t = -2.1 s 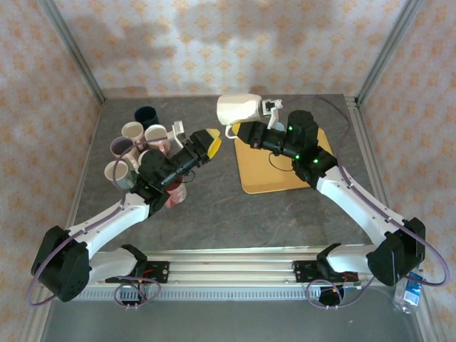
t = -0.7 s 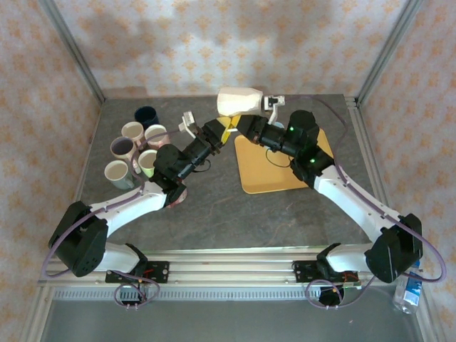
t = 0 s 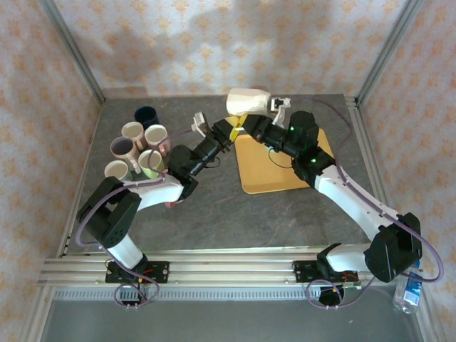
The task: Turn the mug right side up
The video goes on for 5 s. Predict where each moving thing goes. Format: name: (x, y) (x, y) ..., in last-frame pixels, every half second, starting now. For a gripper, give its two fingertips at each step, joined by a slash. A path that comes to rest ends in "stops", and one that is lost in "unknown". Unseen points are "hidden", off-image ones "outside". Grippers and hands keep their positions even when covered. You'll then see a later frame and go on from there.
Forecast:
white mug: (249, 103) (249, 106) (246, 108) (243, 109) (236, 113) (221, 123) (212, 133) (213, 137) (215, 141) (213, 143) (208, 140)
robot's left gripper: (238, 120)/(238, 119) (240, 123)/(239, 122) (234, 123)/(235, 122) (231, 122)/(231, 121) (224, 125)/(225, 124) (211, 132)/(213, 132) (204, 140)/(207, 140) (208, 145)/(210, 146) stops
robot's right gripper: (239, 119)/(241, 121) (240, 122)/(242, 123) (236, 124)/(241, 126) (234, 125)/(241, 128) (243, 126)/(251, 129) (262, 136)/(273, 139) (263, 139)/(275, 142) (262, 141)/(273, 144) (259, 138)/(269, 141) (258, 135)/(268, 140) (257, 134)/(267, 138)

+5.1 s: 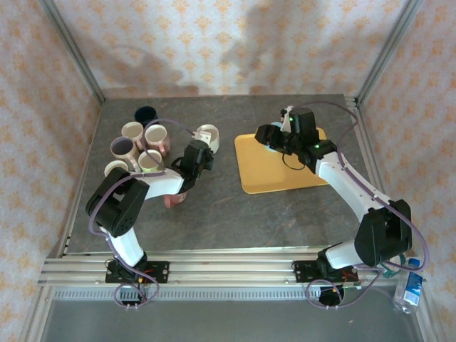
white mug: (207, 140) (191, 134) stops
robot's left gripper: (202, 147)/(205, 147) (188, 142)/(193, 142) (180, 144)/(196, 144) (198, 147)/(213, 152) (210, 156)/(224, 163) (218, 162)/(230, 169) (221, 168)/(233, 174) (223, 167)/(234, 174) stops
robot's right gripper: (257, 134)/(267, 138) (257, 132)/(267, 136) (258, 131)/(268, 135) (269, 138)/(281, 141) (287, 140)/(298, 144) (283, 140)/(292, 140) (284, 142)/(292, 139) (281, 141)/(288, 134) (285, 140)/(290, 132) (280, 143)/(283, 138) (277, 144)/(278, 142)

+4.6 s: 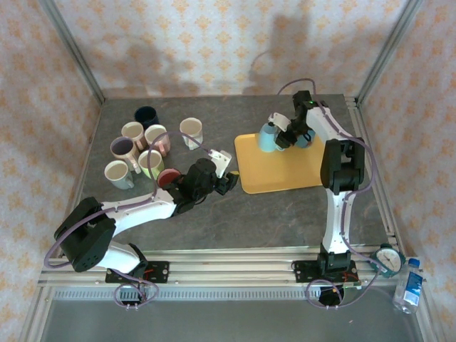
light blue mug: (268, 138) (266, 137) (269, 131) (272, 123) (276, 114) (270, 113) (260, 111) (255, 110) (252, 111) (249, 112) (248, 112)
robot's left gripper: (224, 165)/(236, 173) (224, 165)/(236, 173) (225, 164)/(237, 170) (220, 154)/(231, 156) (228, 153)/(233, 148) (235, 150)/(237, 143) (237, 140)/(237, 133) (239, 132)/(238, 126) (245, 128)/(243, 124) stops
robot's right gripper: (278, 144)/(280, 140) (276, 143)/(277, 142) (274, 141)/(276, 140) (276, 133)/(277, 132) (276, 125)/(277, 125) (268, 125)/(269, 126) (260, 121)/(261, 122) (253, 122)/(254, 123) (250, 123)/(251, 124) (248, 126)/(249, 126) (248, 126)/(248, 127)

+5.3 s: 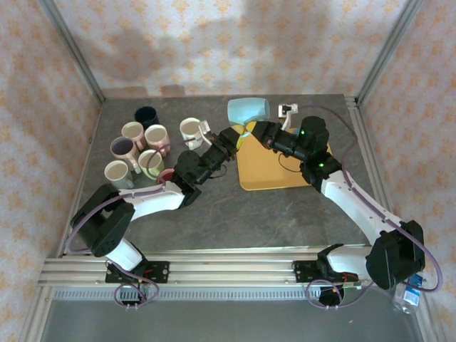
light blue mug: (248, 113) (244, 115) (238, 121) (232, 135) (226, 147) (218, 149) (211, 151) (212, 148) (218, 142) (219, 139) (219, 136)
robot's left gripper: (242, 127)/(242, 127) (237, 129)/(237, 129) (229, 134)/(230, 134) (226, 147)/(227, 147) (220, 159)/(221, 160) (213, 167)/(214, 167) (205, 164)/(206, 164) (205, 160)/(207, 161) (215, 148)/(217, 148) (220, 150)/(221, 150) (217, 147)/(218, 147)
robot's right gripper: (248, 127)/(248, 128) (244, 128)/(248, 132) (256, 138)/(265, 141) (264, 145)/(275, 147) (262, 146)/(273, 148) (261, 147)/(272, 149) (261, 147)/(272, 150) (261, 148)/(272, 150) (261, 148)/(272, 150) (268, 147)/(279, 150) (270, 146)/(281, 149)

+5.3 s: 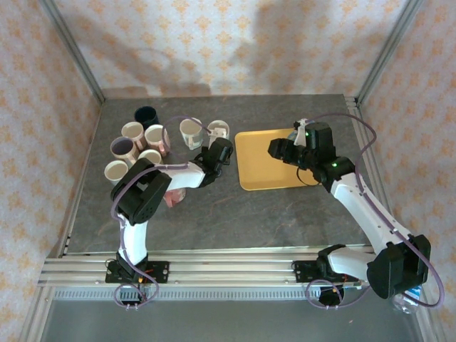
blue mug with yellow flower: (305, 133) (305, 133) (305, 133) (305, 133) (305, 133) (305, 133) hidden hidden hidden hidden (281, 121)
robot's left gripper: (217, 144)/(218, 144) (213, 144)/(223, 144) (210, 137)/(225, 139) (211, 148)/(224, 151) (209, 152)/(222, 156) (206, 154)/(218, 159) (205, 154)/(217, 159) (205, 154)/(216, 159) (205, 155)/(216, 158) (205, 154)/(215, 154) (216, 147)/(220, 141)
robot's right gripper: (270, 146)/(281, 149) (271, 146)/(281, 149) (288, 145)/(300, 151) (296, 134)/(306, 142) (290, 124)/(299, 133) (295, 133)/(300, 138) (297, 142)/(303, 146) (297, 140)/(303, 143) (299, 142)/(302, 143) (293, 139)/(295, 140) (273, 128)/(275, 130)

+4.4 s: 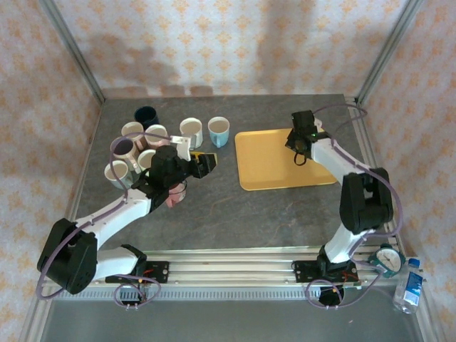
blue mug with yellow flower: hidden (284, 122) (267, 118) (259, 118) (259, 119) (257, 118) (257, 117) (256, 117) (248, 119) (239, 123) (227, 134)
robot's left gripper: (204, 153)/(215, 155) (212, 149)/(218, 144) (233, 145)/(232, 138) (242, 138)/(240, 132) (246, 141)/(244, 133) (251, 138)/(249, 130) (250, 133)/(249, 131) (250, 136)/(250, 134) (240, 133)/(240, 132) (227, 138)/(228, 137) (213, 151)/(215, 151)
robot's right gripper: (296, 142)/(299, 143) (279, 131)/(281, 132) (257, 127)/(259, 128) (255, 127)/(256, 129) (256, 127)/(256, 128) (251, 127)/(252, 128) (251, 125)/(252, 126) (253, 131)/(254, 131) (250, 133)/(255, 136) (254, 140)/(262, 143) (270, 141)/(281, 144)

